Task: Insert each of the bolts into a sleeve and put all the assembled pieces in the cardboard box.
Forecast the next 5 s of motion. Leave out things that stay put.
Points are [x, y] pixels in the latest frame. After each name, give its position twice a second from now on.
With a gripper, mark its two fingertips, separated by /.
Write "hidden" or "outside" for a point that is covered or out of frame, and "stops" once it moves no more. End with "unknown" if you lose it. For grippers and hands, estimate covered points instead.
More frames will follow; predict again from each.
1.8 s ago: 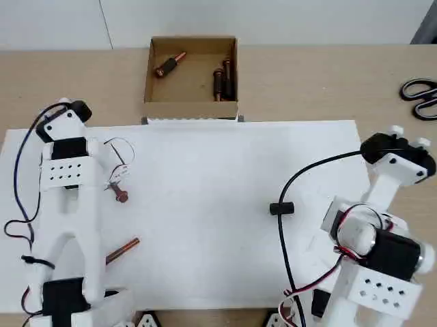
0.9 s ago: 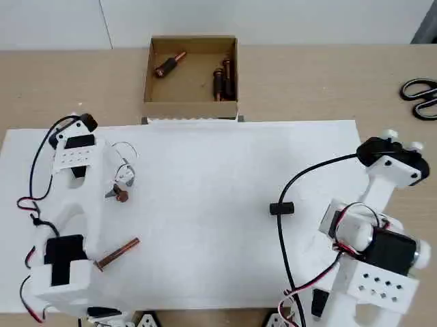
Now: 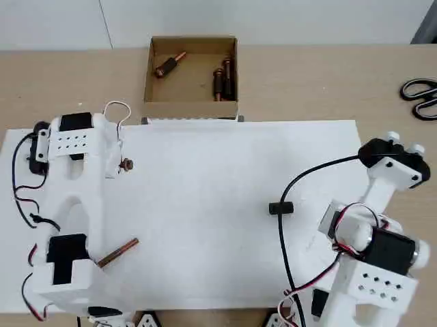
copper bolt: [109, 168] [111, 169] [116, 171] [117, 172] [117, 172] [117, 172] [117, 172] [117, 172] [117, 171] [117, 170] [113, 147]
left gripper: [119, 170]/[119, 161] [119, 173]/[119, 159] [99, 155]/[106, 140] [92, 150]/[111, 145] [95, 152]/[112, 166] [109, 158]/[115, 181] [116, 160]/[119, 183] [121, 161]/[123, 182] [124, 162]/[127, 177] [126, 164]/[128, 173] [122, 141]/[124, 149]

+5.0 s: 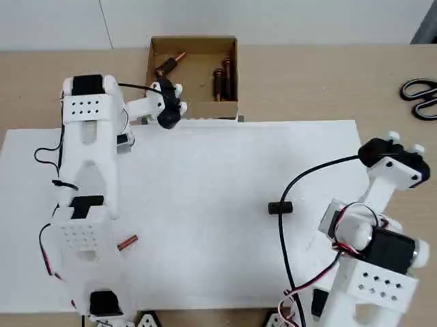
copper bolt: [113, 147] [111, 139] [115, 146] [138, 157] [161, 135] [169, 126] stops
left gripper: [122, 141]/[124, 149] [118, 133]/[121, 141] [123, 140]/[125, 149] [147, 152]/[148, 160] [158, 132]/[160, 142] [164, 123]/[166, 133] [167, 123]/[170, 132] stops
right gripper: [335, 221]/[345, 226] [335, 221]/[345, 226] [335, 221]/[345, 226] [335, 221]/[345, 226] [335, 221]/[345, 226] [335, 221]/[345, 226] [335, 221]/[345, 226] [335, 221]/[345, 226] [332, 220]/[343, 225] [325, 217]/[336, 222] [324, 216]/[335, 221]

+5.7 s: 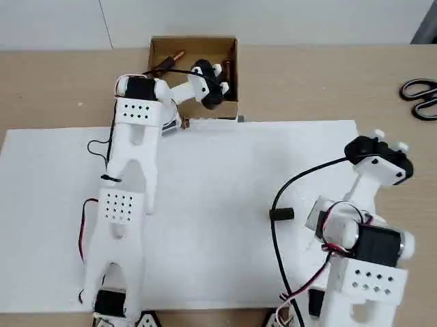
left gripper: [168, 122]/[171, 131] [169, 121]/[173, 135] [170, 121]/[173, 133] [170, 121]/[172, 133] [170, 121]/[173, 135] [171, 121]/[174, 137] [174, 121]/[178, 138] [179, 122]/[182, 136] stops

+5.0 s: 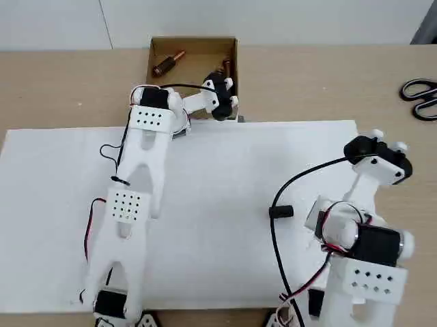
copper bolt: [168, 131] [164, 131] [159, 121] [151, 146] [145, 177] [144, 178] [145, 172] [150, 144] [154, 145] [146, 161] [152, 173]
left gripper: [177, 125]/[180, 134] [172, 126]/[174, 134] [168, 115]/[170, 123] [160, 139]/[163, 147] [154, 170]/[156, 179] [155, 171]/[157, 179] [155, 165]/[157, 173] [160, 138]/[163, 146] [157, 139]/[164, 144] [141, 154]/[150, 155] [140, 165]/[150, 163]
right gripper: [324, 216]/[335, 221] [324, 216]/[335, 221] [324, 216]/[335, 221] [324, 216]/[335, 221] [324, 216]/[335, 221] [324, 216]/[335, 221] [324, 216]/[335, 221] [323, 215]/[335, 219] [293, 211]/[305, 209] [261, 205]/[272, 199] [236, 205]/[246, 197]

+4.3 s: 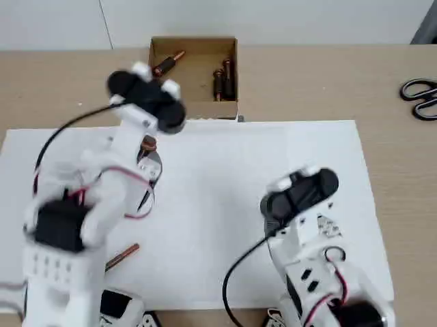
copper bolt: [145, 153] [146, 173] [163, 175] [188, 186] [190, 188] [193, 192] [199, 200] [205, 207] [218, 197] [235, 138] [208, 76]
black sleeve: hidden hidden [223, 201] [208, 207] [206, 208] [205, 209] [205, 209] [206, 209] [216, 194] [234, 136] hidden
left gripper: [144, 146]/[153, 149] [137, 164]/[147, 165] [148, 167]/[158, 163] [172, 176]/[183, 171] [175, 175]/[186, 171] [175, 175]/[189, 172] [167, 177]/[191, 177] [160, 179]/[193, 182] [150, 181]/[176, 184] [145, 183]/[153, 183] [144, 183]/[152, 183]
right gripper: [269, 206]/[281, 200] [248, 203]/[259, 196] [219, 207]/[229, 199] [203, 212]/[213, 204] [201, 213]/[211, 205] [200, 214]/[211, 205] [201, 214]/[211, 205] [201, 213]/[212, 205] [210, 198]/[222, 190] [228, 139]/[240, 132] [203, 78]/[213, 72]

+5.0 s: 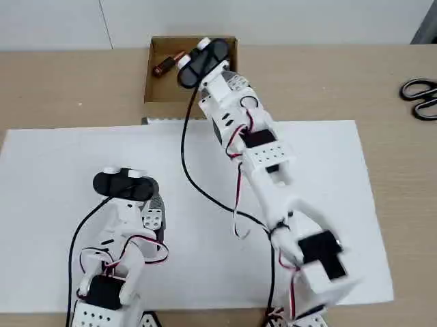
copper bolt: [208, 76] [204, 79] [206, 83] [208, 86] stops
left gripper: [144, 183]/[152, 183] [144, 183]/[152, 183] [144, 183]/[152, 183] [144, 183]/[152, 183] [141, 184]/[149, 184] [136, 187]/[143, 188] [131, 190]/[137, 191] stops
right gripper: [203, 78]/[213, 72] [198, 79]/[210, 72] [193, 78]/[210, 63] [209, 86]/[227, 73] [237, 124]/[252, 111] [263, 178]/[275, 158] [290, 232]/[297, 206] [291, 231]/[296, 205] [292, 230]/[295, 204] [285, 224]/[285, 199] [277, 220]/[277, 202]

